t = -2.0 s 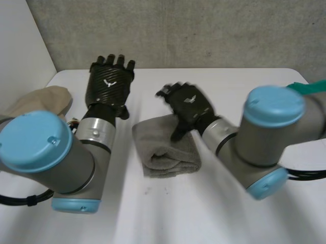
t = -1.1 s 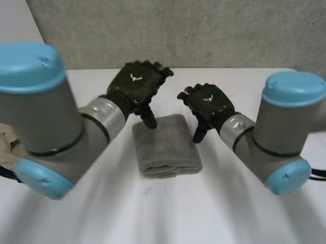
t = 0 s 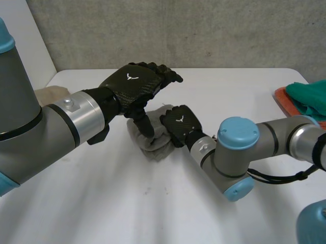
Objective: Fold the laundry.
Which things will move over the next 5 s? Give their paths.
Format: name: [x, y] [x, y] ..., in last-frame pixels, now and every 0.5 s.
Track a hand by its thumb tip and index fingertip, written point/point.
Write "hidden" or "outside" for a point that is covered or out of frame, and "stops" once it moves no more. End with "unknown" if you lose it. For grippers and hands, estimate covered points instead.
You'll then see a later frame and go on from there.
gray towel: [157, 132] [227, 122] [280, 100] [311, 89] [311, 91] stops
khaki shorts: [35, 127] [35, 127] [35, 127] [35, 127] [35, 127] [35, 127] [61, 128] [117, 131] [129, 141] [142, 150] [142, 157]
left robot hand: [150, 135]/[182, 81] [150, 136]/[181, 81] [151, 137]/[182, 82] [152, 138]/[181, 83] [147, 128]/[173, 71] [92, 116]/[109, 65] [59, 120]/[69, 87] [132, 115]/[142, 92] [124, 137]/[134, 112] [116, 159]/[126, 133] [108, 153]/[115, 128]
right robot hand: [176, 145]/[162, 120] [251, 129]/[238, 107] outside outside outside outside [246, 149]/[221, 108] [248, 151]/[225, 111] [231, 159]/[211, 122] [215, 167]/[196, 134] [184, 183]/[167, 150]

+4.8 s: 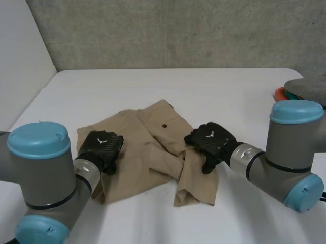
khaki shorts: [149, 155] [131, 161] [116, 166] [113, 166] [118, 162] [150, 147] [139, 165] [145, 163] [145, 164] [176, 101] [199, 67]
left robot hand: [112, 172]/[121, 145] [102, 126]/[107, 103] [93, 85]/[94, 66] [91, 71]/[93, 51] [104, 64]/[109, 44] [108, 67]/[112, 47] [114, 115]/[119, 83] [91, 81]/[93, 38] [109, 121]/[113, 103] outside outside
right robot hand: [205, 171]/[187, 141] [152, 202]/[136, 165] [130, 220]/[112, 178] [201, 189]/[174, 149] [170, 159]/[158, 130] [215, 141]/[196, 116] [209, 205]/[175, 161] [218, 121]/[190, 76] [190, 145]/[171, 115] outside outside

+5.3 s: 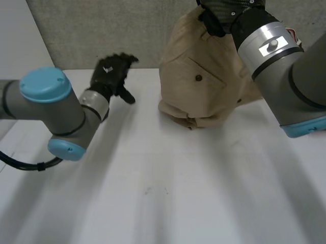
khaki shorts: [204, 76] [208, 83] [195, 101] [181, 106] [176, 71] [158, 114] [159, 123] [159, 123] [160, 124] [160, 166] [161, 164]
left robot hand: [132, 102]/[137, 60] [143, 117]/[148, 78] [122, 115]/[126, 86] [101, 93]/[105, 76] [116, 53]/[119, 37] [132, 138]/[138, 115] [113, 120]/[123, 83] [121, 128]/[126, 114] [103, 121]/[110, 103] [96, 192]/[114, 164] [100, 172]/[112, 145]
right robot hand: [208, 29]/[200, 15] [204, 31]/[194, 19] [222, 56]/[213, 41] [241, 69]/[236, 50] [244, 38]/[237, 20] [222, 117]/[210, 92] [227, 151]/[214, 127] [228, 151]/[215, 127] [243, 126]/[232, 107] [255, 187]/[231, 165] [245, 177]/[225, 156]

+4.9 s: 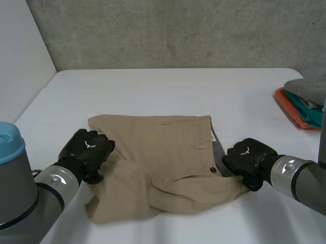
khaki shorts: [160, 167] [163, 155] [173, 28] [176, 116] [175, 142] [175, 168] [175, 168] [175, 168] [175, 167] [175, 166] [176, 182]
left robot hand: [98, 179]/[111, 150] [106, 143]/[117, 125] outside [113, 159]/[125, 133] [109, 153]/[123, 123] [105, 147]/[121, 112] [119, 136]/[131, 114] [115, 141]/[126, 109] [116, 187]/[129, 156] [118, 233]/[132, 202] [120, 243]/[130, 236]
right robot hand: [247, 185]/[226, 163] [237, 147]/[220, 127] outside [234, 141]/[220, 118] [252, 173]/[231, 149] [269, 205]/[243, 180] [268, 205]/[241, 179] [266, 201]/[241, 175] [264, 193]/[241, 167] [261, 186]/[241, 159] [279, 232]/[247, 203]

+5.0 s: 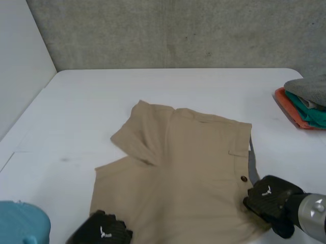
khaki shorts: [176, 182] [190, 150] [188, 146] [187, 142] [186, 138] [186, 138] [204, 143] [178, 145] [173, 146] stops
left robot hand: [120, 243]/[130, 236] [133, 136]/[147, 109] [132, 138]/[145, 104] [131, 139]/[143, 98] [130, 141]/[141, 93] [130, 145]/[141, 96] [127, 144]/[138, 95] [116, 128]/[122, 77] [153, 141]/[163, 94] [151, 161]/[159, 118] [159, 135]/[190, 80]
right robot hand: [279, 232]/[247, 203] [265, 154]/[248, 131] [271, 157]/[254, 130] [276, 160]/[260, 130] [281, 164]/[266, 129] [250, 163]/[241, 144] [286, 146]/[275, 127] [164, 161]/[147, 143] [192, 137]/[181, 95] [194, 155]/[183, 119] [206, 158]/[187, 113]

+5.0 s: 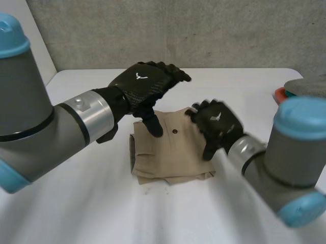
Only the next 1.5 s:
khaki shorts: [173, 146] [171, 144] [183, 133] [199, 119]
right robot hand: [206, 158]/[187, 113] [191, 169]/[172, 129] [203, 149]/[187, 117] [223, 123]/[209, 97]

